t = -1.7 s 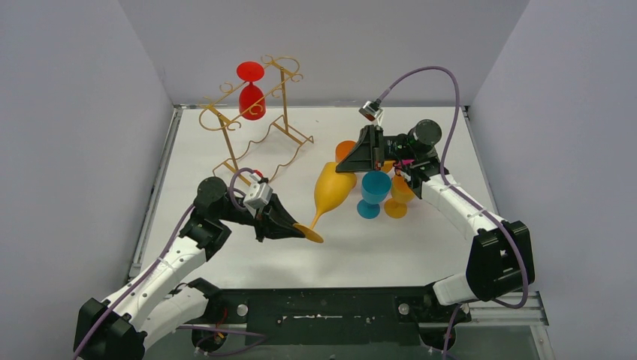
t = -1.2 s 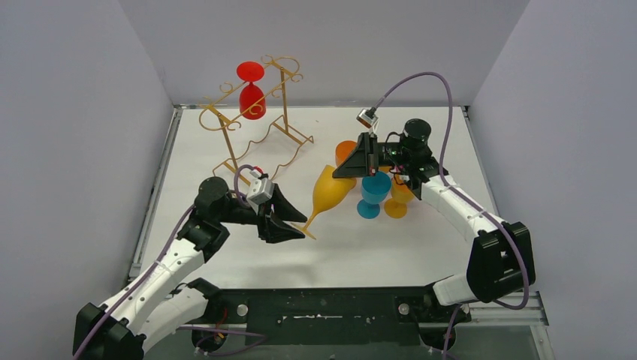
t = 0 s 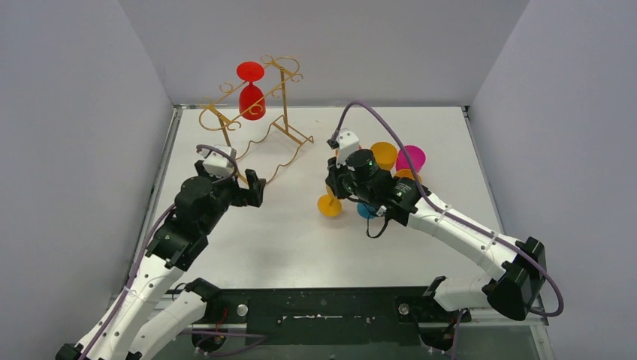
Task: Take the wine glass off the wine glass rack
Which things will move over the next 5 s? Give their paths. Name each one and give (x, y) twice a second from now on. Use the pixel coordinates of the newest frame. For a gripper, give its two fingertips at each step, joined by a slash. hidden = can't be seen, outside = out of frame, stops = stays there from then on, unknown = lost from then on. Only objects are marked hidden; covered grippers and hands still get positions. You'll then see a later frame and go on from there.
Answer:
robot's left gripper: (232, 172)/(264, 179) (205, 178)/(237, 175) (204, 178)/(232, 168) (178, 163)/(210, 151) (161, 128)/(197, 117) (169, 86)/(199, 79) (204, 60)/(222, 56) (239, 70)/(250, 68) (243, 71)/(246, 70) (243, 70)/(245, 69) (238, 69)/(240, 68)
robot's right gripper: (327, 181)/(329, 179) (326, 192)/(328, 191) (329, 187)/(331, 186) (326, 187)/(332, 183) (319, 184)/(335, 175) (318, 186)/(338, 176) (318, 187)/(337, 177) (318, 189)/(338, 180) (318, 192)/(337, 183) (319, 195)/(339, 186) (320, 198)/(340, 189)

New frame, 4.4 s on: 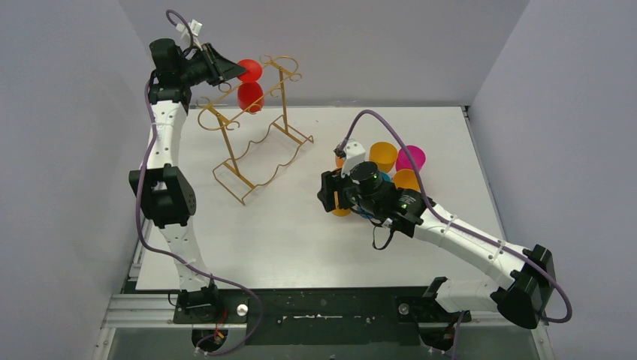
red wine glass: (250, 87) (245, 83) (241, 79) (238, 73) (236, 71) (214, 74) (183, 84) (169, 111) (179, 129) (241, 163) (292, 186)
robot's left gripper: (243, 70)/(245, 69) (239, 69)/(240, 68) (237, 69)/(237, 69) (235, 65)/(236, 65) (228, 57)/(229, 56) (212, 53)/(212, 52) (161, 68)/(162, 68) (162, 104)/(163, 104) (174, 115)/(175, 114) (250, 167)/(251, 167) (291, 180)/(292, 181)
robot's right gripper: (319, 195)/(339, 186) (320, 198)/(340, 189) (319, 198)/(340, 190) (319, 199)/(339, 191) (319, 200)/(340, 192) (319, 199)/(339, 191) (318, 197)/(339, 189) (315, 196)/(336, 188) (315, 192)/(336, 184) (315, 180)/(339, 174) (316, 172)/(329, 169)

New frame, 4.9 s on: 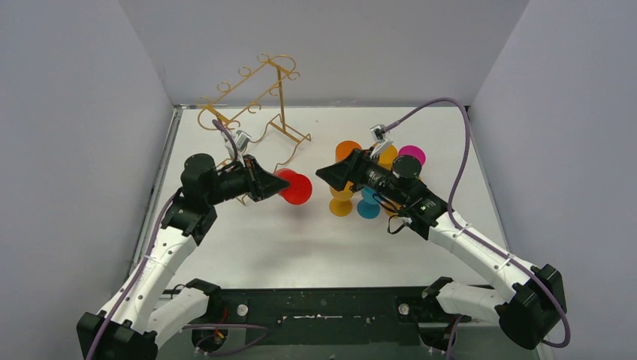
red wine glass: (292, 186) (299, 184) (306, 183) (311, 180) (315, 177) (318, 173) (315, 172) (311, 170) (312, 177) (317, 189) (320, 194)
robot's left gripper: (289, 181)/(290, 182) (297, 180)/(297, 181) (297, 177)/(300, 181) (302, 192)/(304, 197) (320, 196)/(320, 197) (320, 192)/(320, 194) (319, 189)/(319, 190) (313, 196)/(313, 197) (310, 220)/(309, 222) (306, 230)/(306, 232) (305, 236)/(305, 238)
robot's right gripper: (317, 171)/(331, 168) (311, 180)/(316, 178) (310, 181)/(311, 180) (317, 175)/(318, 174) (319, 177)/(320, 176) (319, 179)/(320, 178) (316, 183)/(323, 174) (339, 152)/(353, 140) (350, 145)/(357, 141) (337, 165)/(336, 163) (332, 173)/(330, 172)

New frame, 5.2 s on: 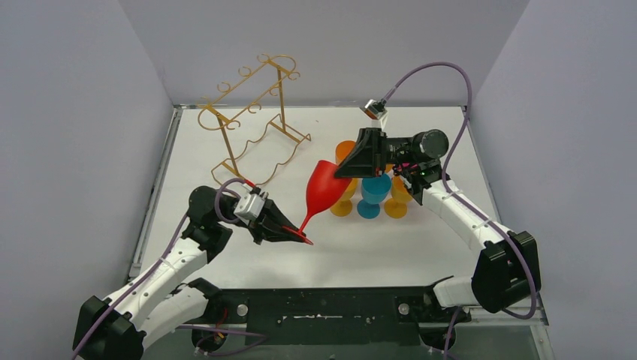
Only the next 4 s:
red wine glass: (320, 196) (320, 194) (319, 198) (318, 206) (320, 212) stops
robot's left gripper: (305, 236)/(304, 238) (310, 222)/(304, 242) (292, 195)/(300, 224) (240, 174)/(269, 186) (213, 179)/(245, 177) (206, 183)/(238, 178) (200, 185)/(233, 178) (193, 189)/(226, 179) (173, 187)/(203, 169)
robot's right gripper: (333, 174)/(332, 173) (333, 177)/(332, 177) (327, 179)/(328, 178) (307, 211)/(308, 209) (310, 216)/(311, 215) (309, 218)/(310, 216) (308, 219)/(310, 217) (302, 213)/(311, 201) (355, 147)/(384, 138)

